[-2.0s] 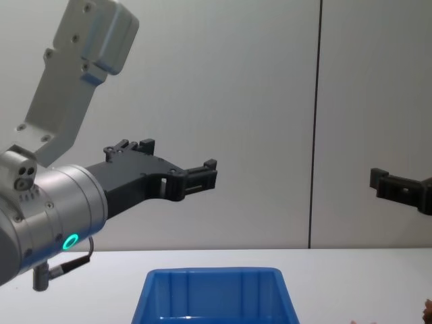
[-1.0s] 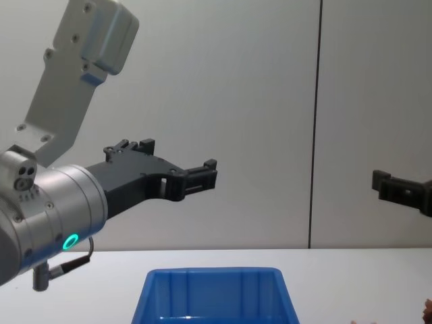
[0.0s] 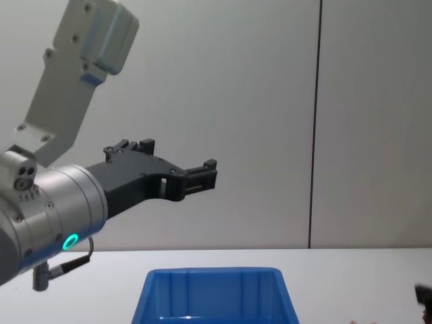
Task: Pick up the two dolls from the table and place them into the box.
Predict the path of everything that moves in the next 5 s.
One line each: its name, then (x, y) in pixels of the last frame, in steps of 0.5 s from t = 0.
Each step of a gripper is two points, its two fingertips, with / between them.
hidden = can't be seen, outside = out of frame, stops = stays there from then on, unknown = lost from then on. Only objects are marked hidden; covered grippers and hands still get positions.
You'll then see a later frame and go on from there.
brown toy lion: (429, 313) (429, 313) (429, 313) (428, 311) (423, 297) (401, 259) (342, 222) (271, 228) hidden hidden hidden
right gripper: (420, 293)/(431, 267) outside outside outside outside (399, 284)/(420, 274) (344, 248)/(368, 239) (264, 264)/(292, 250) (217, 291)/(260, 262) (238, 293)/(290, 259) (293, 308)/(344, 279)

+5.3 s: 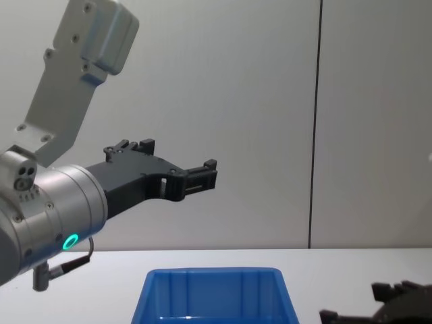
pink toy pig: hidden (361, 323) (361, 323) (352, 322) (348, 313) (323, 248) (251, 294) hidden hidden hidden hidden
left gripper: (150, 144)/(212, 165) (150, 144)/(212, 165) (150, 144)/(212, 165) (150, 144)/(212, 165) (150, 144)/(212, 165) (150, 144)/(212, 165) (150, 144)/(212, 165) (150, 144)/(212, 165) (150, 144)/(212, 165) (150, 145)/(212, 166) (118, 162)/(184, 184)
right gripper: (325, 318)/(377, 291) (344, 323)/(396, 323) outside outside (358, 323)/(383, 323) (318, 267)/(344, 255) (257, 264)/(289, 248) (247, 264)/(287, 245) (282, 266)/(329, 244) (316, 267)/(367, 242) (331, 265)/(382, 241)

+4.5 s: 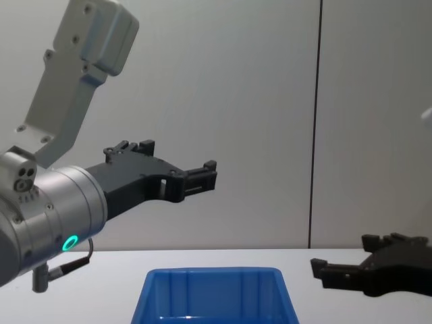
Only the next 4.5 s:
blue knobbed toy: hidden hidden hidden hidden hidden hidden hidden hidden (78, 310) (138, 240)
left gripper: (150, 145)/(212, 166) (118, 162)/(184, 184) (67, 225)/(135, 249) (30, 284)/(99, 303) (19, 314)/(88, 323) outside outside outside (65, 307)/(102, 320) (126, 235)/(163, 248)
right gripper: (316, 267)/(367, 242) (331, 265)/(382, 241) (334, 265)/(385, 241) stops

